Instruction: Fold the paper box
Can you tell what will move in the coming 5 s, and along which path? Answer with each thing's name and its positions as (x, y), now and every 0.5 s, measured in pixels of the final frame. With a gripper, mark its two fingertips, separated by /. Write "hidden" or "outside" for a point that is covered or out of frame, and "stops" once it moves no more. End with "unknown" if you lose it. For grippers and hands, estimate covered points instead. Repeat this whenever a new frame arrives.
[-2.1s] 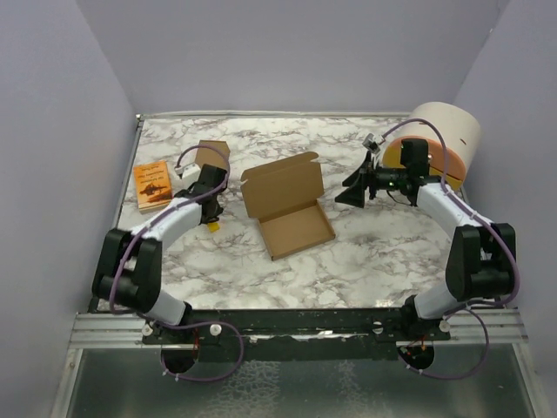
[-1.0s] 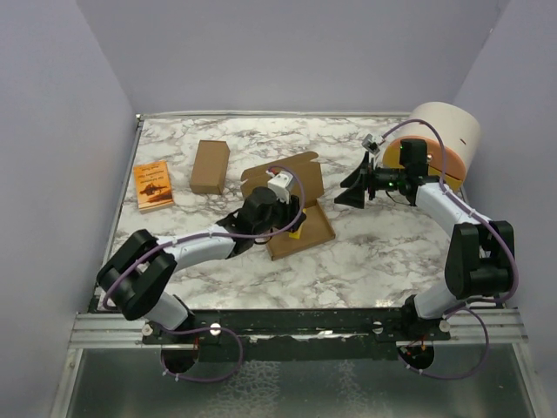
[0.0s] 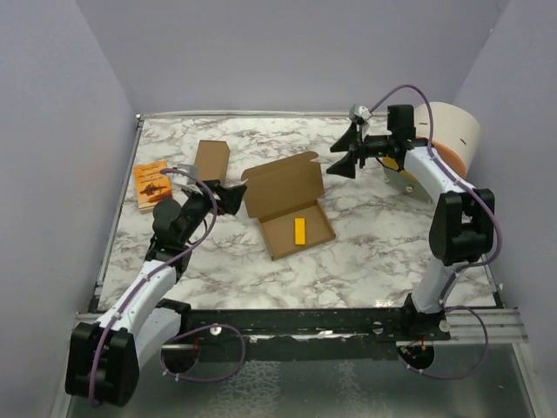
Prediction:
brown cardboard box with hinged lid: (287, 206) (287, 206) (287, 206) (288, 206) (290, 209) (293, 202) (296, 193) (297, 194) (296, 199) (296, 205) (298, 211)
small yellow block: (299, 231) (299, 231) (299, 231) (299, 231) (298, 237) (298, 229) (298, 217) (298, 217) (296, 221) (295, 225) (297, 226)
robot's left gripper: (222, 180)/(246, 186) (225, 195)/(244, 194) (236, 195)/(249, 194) (244, 190)/(249, 190) (248, 189)/(248, 189) (254, 177)/(254, 177) (258, 170)/(258, 170) (261, 175)/(261, 175) (261, 185)/(261, 185) (262, 191)/(262, 191) (264, 197)/(265, 197)
robot's right gripper: (326, 170)/(329, 150) (318, 170)/(321, 159) (313, 172)/(315, 168) (313, 172)/(314, 170) (315, 176)/(315, 175) (319, 168)/(320, 167) (320, 161)/(322, 160) (324, 167)/(326, 166) (324, 177)/(325, 177) (324, 181)/(326, 180) (327, 190)/(329, 189)

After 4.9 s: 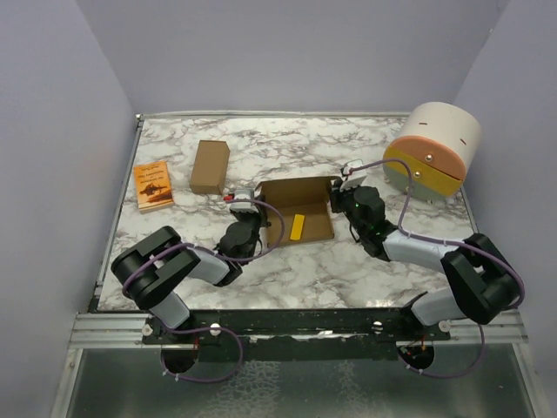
brown cardboard box with hinged lid: (298, 210) (298, 215) (300, 217) (302, 218) (304, 219) (305, 218) (306, 217) (306, 215) (305, 207) (302, 201) (302, 198)
robot's left gripper: (264, 196)/(264, 196) (267, 202)/(267, 202) (267, 208)/(267, 208) (268, 212)/(269, 212) (270, 210)/(270, 210) (272, 207)/(272, 207) (272, 207)/(272, 207) (273, 206)/(273, 206) (272, 200)/(272, 200) (269, 192)/(269, 192) (272, 189)/(272, 189)
robot's right gripper: (327, 188)/(329, 187) (326, 197)/(330, 196) (325, 206)/(330, 204) (320, 221)/(325, 219) (320, 217)/(329, 208) (346, 210)/(357, 191) (345, 207)/(352, 187) (341, 195)/(342, 191) (336, 181)/(337, 180) (333, 179)/(334, 179) (332, 173)/(333, 173)

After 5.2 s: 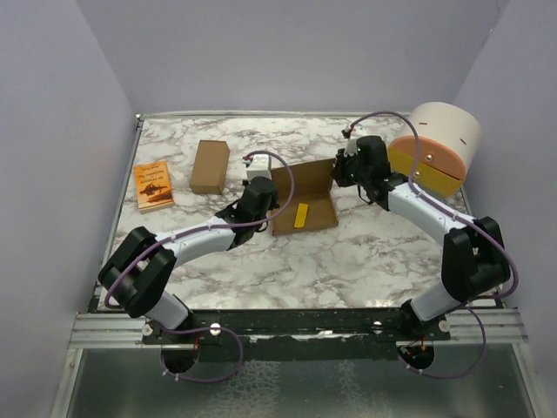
small yellow block: (301, 215) (298, 216) (297, 217) (296, 212) (296, 209) (294, 204) (297, 206) (299, 208) (301, 210) hidden hidden
robot's left gripper: (272, 189)/(272, 189) (271, 190)/(271, 190) (271, 193)/(271, 193) (269, 189)/(269, 189) (269, 187)/(269, 187) (271, 188)/(271, 188) (272, 197)/(272, 197) (266, 212)/(281, 215) (271, 212)/(286, 220) (286, 194)/(289, 195) (286, 201)/(289, 201)
robot's right gripper: (330, 174)/(332, 174) (331, 188)/(333, 188) (330, 192)/(332, 192) (327, 186)/(329, 186) (326, 182)/(328, 181) (328, 206)/(330, 206) (329, 215)/(331, 214) (327, 215)/(330, 214) (326, 217)/(329, 215) (321, 220)/(330, 215) (318, 233)/(329, 211)

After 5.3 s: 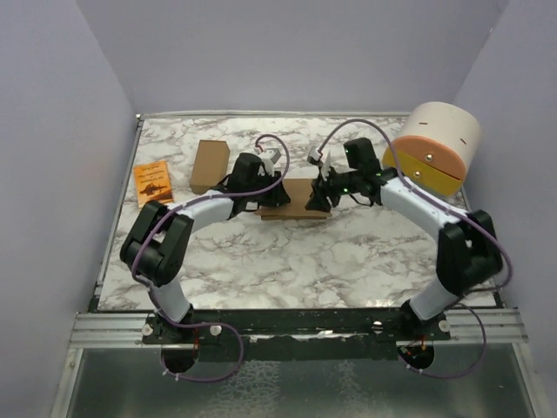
brown cardboard box with hinged lid: (294, 199) (294, 199) (295, 200) (300, 203) (300, 204) (300, 204) (300, 204) (299, 209) (295, 213) (289, 218) (292, 217)
robot's left gripper: (284, 199)/(289, 199) (262, 198)/(262, 198) (261, 201)/(261, 201) (258, 204)/(258, 204) (273, 207)/(273, 207) (269, 195)/(274, 196) (250, 208)/(269, 206) (254, 210)/(271, 207) (247, 222)/(265, 217) (239, 235)/(256, 225) (252, 230)/(267, 221)
robot's right gripper: (306, 207)/(310, 197) (304, 210)/(306, 204) (303, 210)/(306, 204) (303, 211)/(306, 205) (303, 213)/(306, 208) (319, 205)/(323, 196) (324, 205)/(333, 203) (329, 204)/(331, 204) (321, 208)/(322, 208) stops

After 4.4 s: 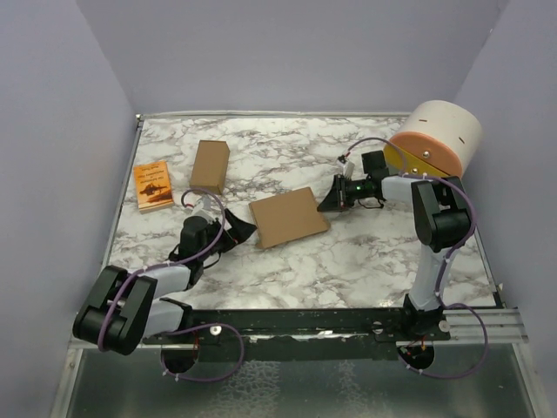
brown cardboard box with hinged lid: (289, 218) (291, 217) (292, 216) (292, 215) (287, 215) (285, 205) (284, 205) (285, 201) (289, 167) (290, 182) (288, 213)
robot's left gripper: (238, 235)/(255, 226) (249, 232)/(264, 222) (262, 228)/(273, 219) (265, 223)/(269, 218) (259, 219)/(264, 215) (262, 209)/(266, 203) (262, 210)/(265, 203) (260, 210)/(263, 202) (240, 202)/(247, 183) (229, 194)/(244, 188) (234, 206)/(251, 202)
robot's right gripper: (319, 209)/(321, 209) (322, 209)/(323, 209) (322, 209)/(324, 209) (323, 210)/(327, 211) (317, 201)/(323, 194) (306, 234)/(304, 203) (291, 231)/(293, 202) (290, 214)/(292, 204) (296, 187)/(301, 177) (296, 178)/(301, 172) (288, 212)/(291, 214)

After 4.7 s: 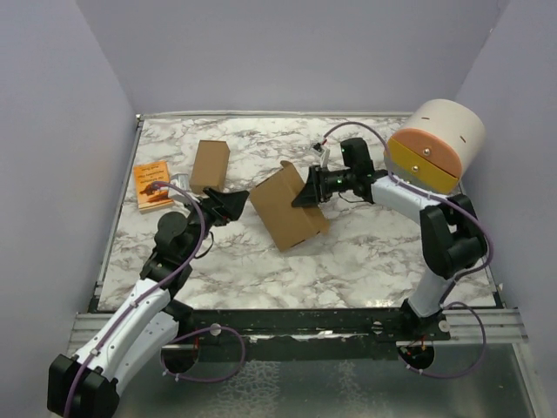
brown cardboard box with hinged lid: (288, 207) (288, 216) (287, 226) stops
robot's left gripper: (230, 195)/(247, 191) (236, 217)/(255, 211) (240, 229)/(260, 222) (246, 226)/(263, 221) (259, 213)/(273, 210) (274, 185)/(288, 185) (236, 194)/(260, 196) (237, 205)/(259, 204) (241, 213)/(261, 214) (244, 218)/(264, 219) (244, 221)/(264, 222)
robot's right gripper: (293, 203)/(296, 201) (288, 216)/(291, 219) (289, 214)/(300, 214) (318, 204)/(320, 201) (311, 232)/(311, 231) (310, 234)/(311, 231) (318, 272)/(312, 248) (307, 253)/(302, 235) (318, 292)/(312, 279) (307, 278)/(305, 267) (298, 268)/(297, 260)

